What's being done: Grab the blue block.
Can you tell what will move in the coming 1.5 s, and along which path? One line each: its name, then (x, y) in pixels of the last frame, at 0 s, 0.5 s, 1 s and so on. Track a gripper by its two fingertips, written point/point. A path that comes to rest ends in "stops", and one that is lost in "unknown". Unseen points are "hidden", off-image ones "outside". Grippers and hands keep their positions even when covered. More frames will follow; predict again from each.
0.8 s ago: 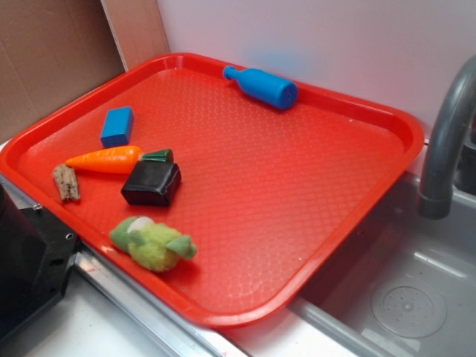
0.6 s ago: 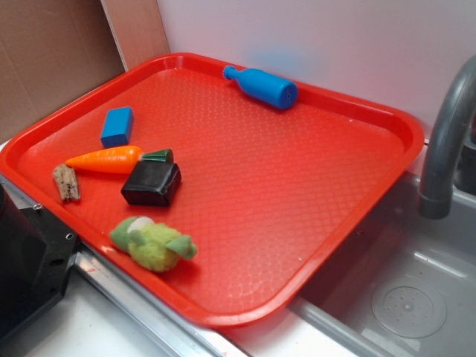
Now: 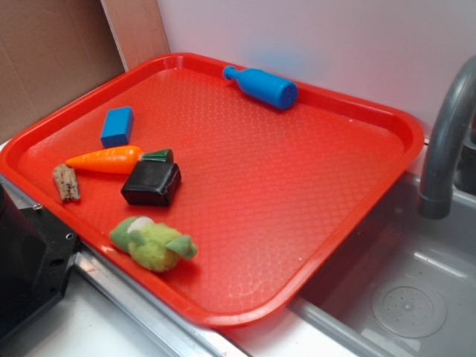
robot's right gripper: outside (64, 29)/(118, 22) (73, 95)/(127, 80) (91, 125)/(140, 119)

